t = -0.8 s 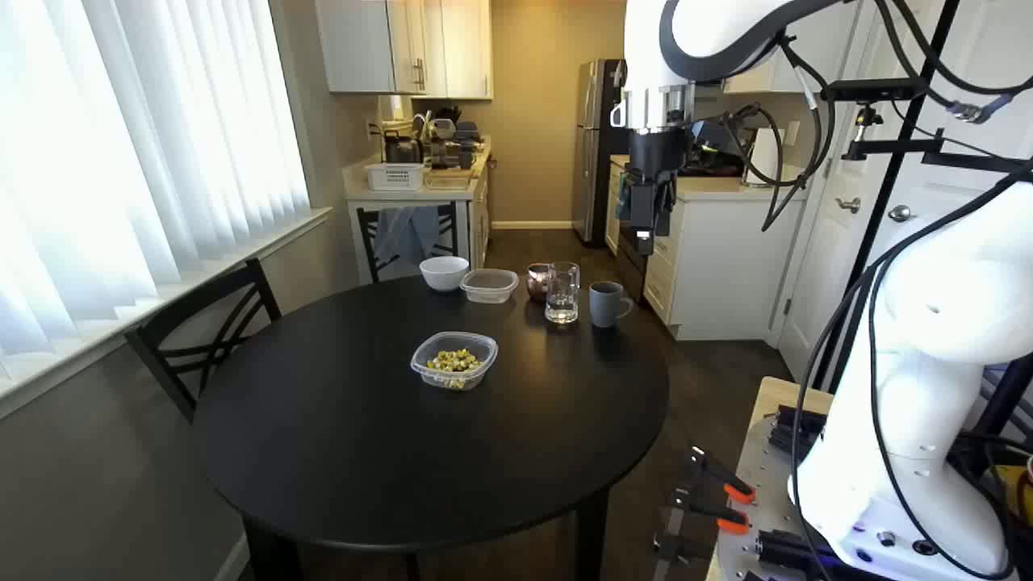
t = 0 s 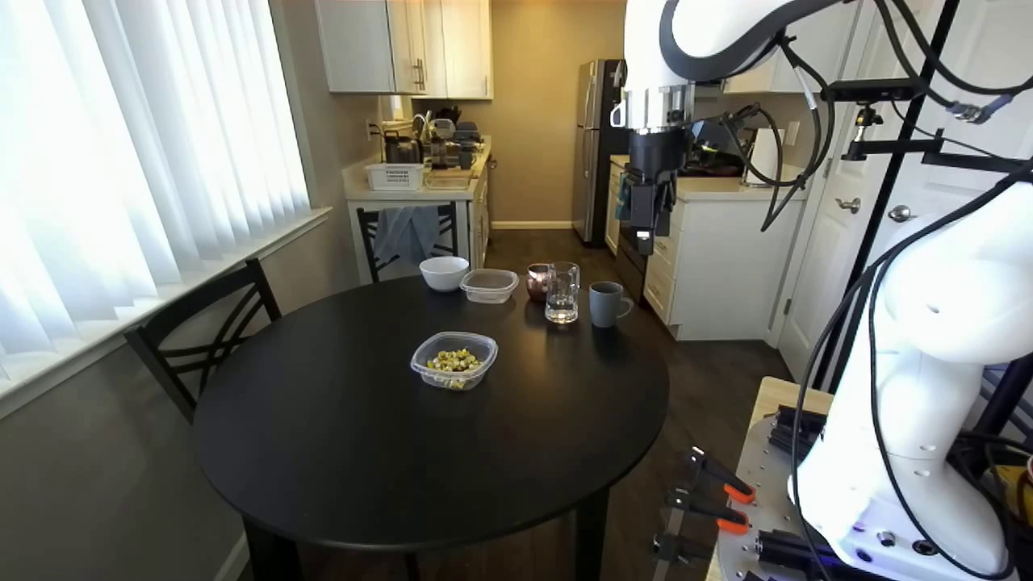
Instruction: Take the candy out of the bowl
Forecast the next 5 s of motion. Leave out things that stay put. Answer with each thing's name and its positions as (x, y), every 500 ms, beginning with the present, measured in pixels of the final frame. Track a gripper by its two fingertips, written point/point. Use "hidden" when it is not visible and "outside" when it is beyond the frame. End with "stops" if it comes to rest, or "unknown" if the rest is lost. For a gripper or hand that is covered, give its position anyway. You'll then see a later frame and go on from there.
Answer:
gripper: (662, 236)/(646, 253) (628, 199)/(610, 217) (557, 218)/(537, 235) (516, 256)/(500, 275) (482, 258)/(467, 278) (485, 269)/(473, 289) (481, 294)/(480, 312) (464, 324)/(460, 338) (456, 332)/(450, 342) (453, 336)/(450, 341) (468, 328)/(462, 338)

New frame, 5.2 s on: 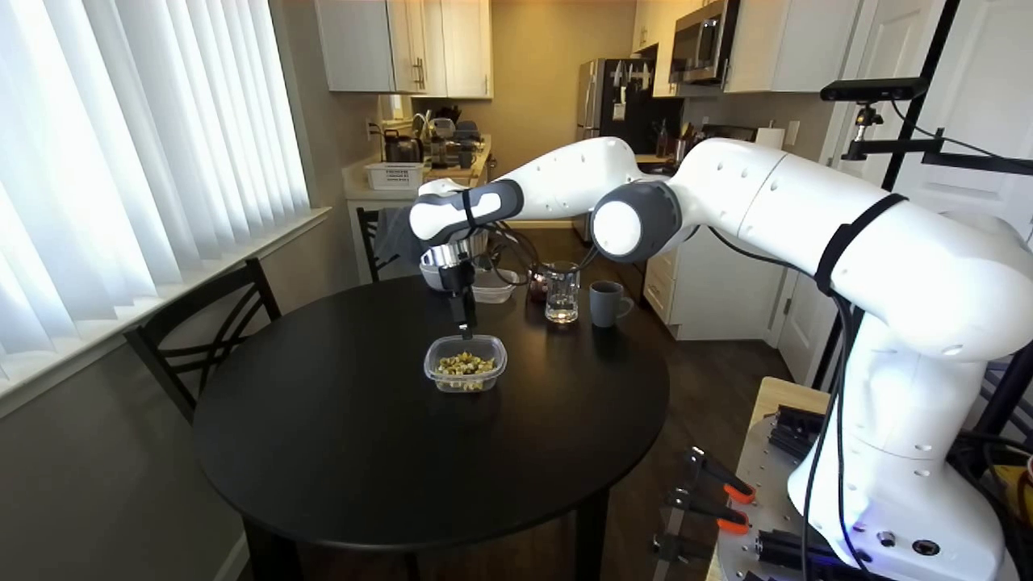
clear plastic candy bowl: (465, 363) (462, 366) (468, 367) (455, 352) (432, 334) (431, 317) (434, 290) (445, 276) (458, 267) (468, 262) (471, 261)
gold-wrapped candies: (465, 368) (464, 370) (468, 373) (456, 359) (434, 342) (433, 326) (435, 300) (445, 297) (451, 297) (452, 322) (451, 332)
gripper: (474, 327)/(469, 338) (486, 344)/(484, 351) (484, 348)/(483, 349) (477, 330)/(476, 331) (455, 309)/(453, 310) (456, 294)/(454, 296) (458, 268)/(456, 270) (465, 254)/(463, 256) (470, 241)/(469, 243) (477, 239)/(476, 241) (481, 237)/(480, 239)

